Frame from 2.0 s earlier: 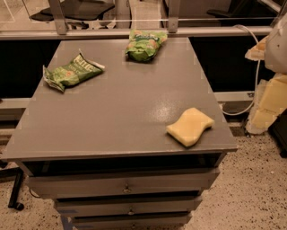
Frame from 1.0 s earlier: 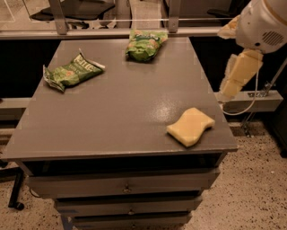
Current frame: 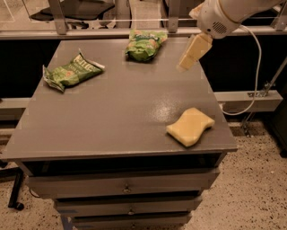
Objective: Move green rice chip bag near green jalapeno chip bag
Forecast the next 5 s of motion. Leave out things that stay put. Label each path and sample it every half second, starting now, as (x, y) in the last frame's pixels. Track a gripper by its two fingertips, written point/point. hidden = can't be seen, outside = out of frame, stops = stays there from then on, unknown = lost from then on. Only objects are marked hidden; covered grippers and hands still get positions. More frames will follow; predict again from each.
robot gripper: (180, 70)/(190, 14) (165, 68)/(180, 16) (152, 64)/(171, 19) (142, 59)/(164, 21) (131, 54)/(157, 24) (128, 54)/(154, 27) (126, 56)/(152, 30) (126, 59)/(150, 33) (130, 61)/(151, 37) (136, 57)/(148, 43) (140, 53)/(148, 45)

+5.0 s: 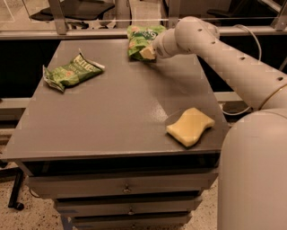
green rice chip bag: (144, 42) (146, 41) (137, 39) (122, 38) (107, 46) (96, 54) (92, 58) stops
green jalapeno chip bag: (72, 73) (72, 73) (72, 73) (72, 73) (72, 73) (70, 73) (66, 75) stops
robot gripper: (140, 53)/(148, 45) (141, 51)/(148, 43) (134, 48)/(141, 40) (123, 48)/(130, 38) (112, 57)/(118, 45) (105, 65)/(110, 52) (102, 69)/(107, 55) stops

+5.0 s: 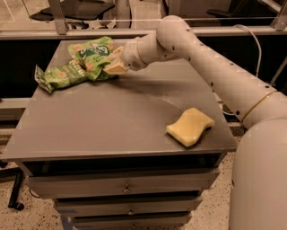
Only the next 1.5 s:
robot gripper: (104, 70)/(108, 57) (105, 83)/(113, 52) (111, 87)/(126, 43) (132, 77)/(150, 38)

